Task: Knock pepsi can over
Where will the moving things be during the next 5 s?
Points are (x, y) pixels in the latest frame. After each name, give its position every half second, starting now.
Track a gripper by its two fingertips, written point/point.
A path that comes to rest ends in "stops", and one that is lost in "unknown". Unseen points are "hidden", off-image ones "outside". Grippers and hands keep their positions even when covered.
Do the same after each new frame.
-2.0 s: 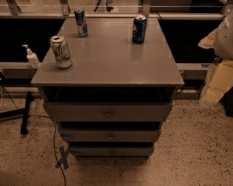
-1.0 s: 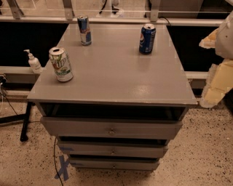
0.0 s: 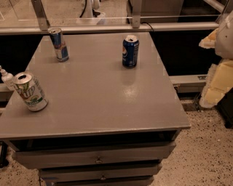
blue pepsi can: (130, 52) (130, 52) (130, 52) (130, 52) (130, 52) (130, 52) (130, 52) (128, 52) (125, 53) stops
robot gripper with yellow fingers: (205, 106)/(199, 45) (190, 98)/(194, 46) (175, 90)/(189, 47) (161, 82)/(181, 48) (149, 77)/(169, 49) (135, 72)/(154, 46) (123, 66)/(140, 41) (116, 61)/(131, 41) (118, 57)/(126, 44) (120, 56)/(128, 42) (120, 60)/(126, 42)

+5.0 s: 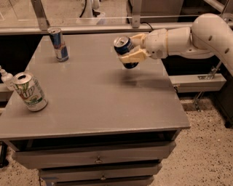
blue pepsi can: (126, 52) (124, 61) (121, 72) (118, 83) (118, 92) (118, 93) (119, 94) (121, 94) (125, 95) (128, 96) (128, 95)
robot gripper with yellow fingers: (120, 60)/(126, 42) (121, 72)/(118, 50) (123, 85)/(111, 64) (124, 95)/(107, 77) (126, 102)/(106, 86) (127, 103)/(105, 90) (131, 104)/(100, 87) (137, 105)/(95, 83) (142, 105)/(95, 80) (146, 104)/(97, 75) (154, 99)/(114, 63)

